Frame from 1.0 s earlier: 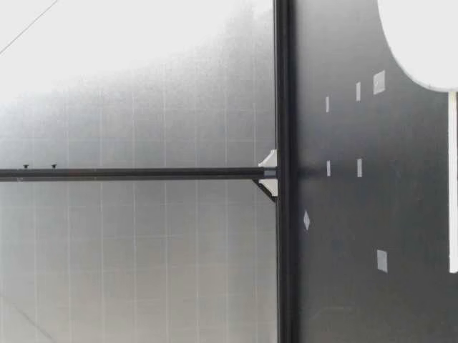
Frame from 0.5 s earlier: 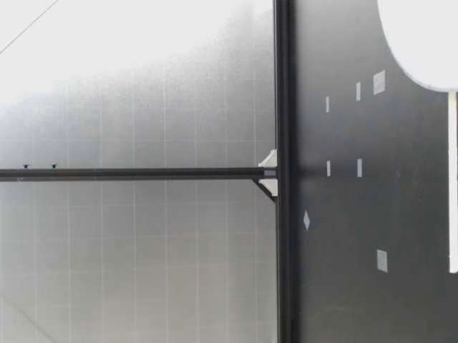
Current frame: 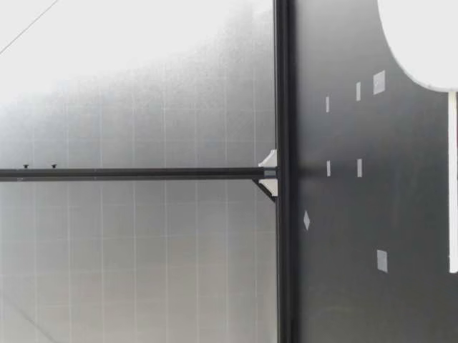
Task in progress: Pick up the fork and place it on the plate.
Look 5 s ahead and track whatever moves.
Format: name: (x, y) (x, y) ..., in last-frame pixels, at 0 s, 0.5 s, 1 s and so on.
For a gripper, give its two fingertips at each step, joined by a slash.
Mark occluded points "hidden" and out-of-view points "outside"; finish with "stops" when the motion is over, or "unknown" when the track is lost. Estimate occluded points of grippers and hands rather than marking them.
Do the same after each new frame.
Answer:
white plastic fork: hidden hidden hidden hidden hidden hidden hidden (431, 334) (177, 146) (93, 61) (77, 45)
left gripper: outside outside outside outside outside outside outside outside (87, 114)/(107, 111) (20, 61)/(34, 63) (0, 40)/(10, 43)

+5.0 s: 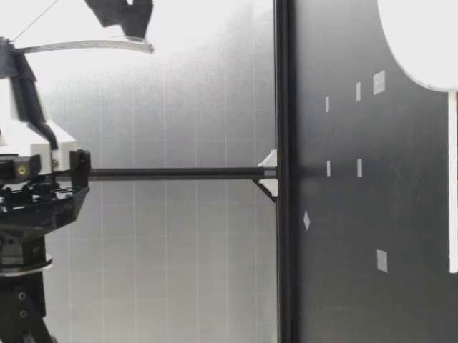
white plastic fork: (77, 45) (66, 29) (57, 22) (49, 15) (77, 12) (131, 20) hidden hidden hidden hidden hidden
white plate: (428, 36) (428, 36) (428, 36) (428, 36) (428, 36) (428, 36) (428, 36) (428, 36) (428, 36) (419, 39) (415, 42)
left gripper: (0, 40)/(10, 43) (0, 43)/(4, 44) (0, 42)/(2, 41) (0, 41)/(0, 39) (0, 59)/(45, 52) (110, 197)/(145, 194) (137, 246)/(169, 237) (150, 249)/(179, 240) (142, 250)/(172, 239) (133, 284)/(162, 265) (125, 312)/(155, 287)
right gripper: (110, 24)/(135, 39) (107, 26)/(133, 43) (93, 17)/(115, 31) (78, 9)/(97, 19) outside outside outside outside outside outside outside

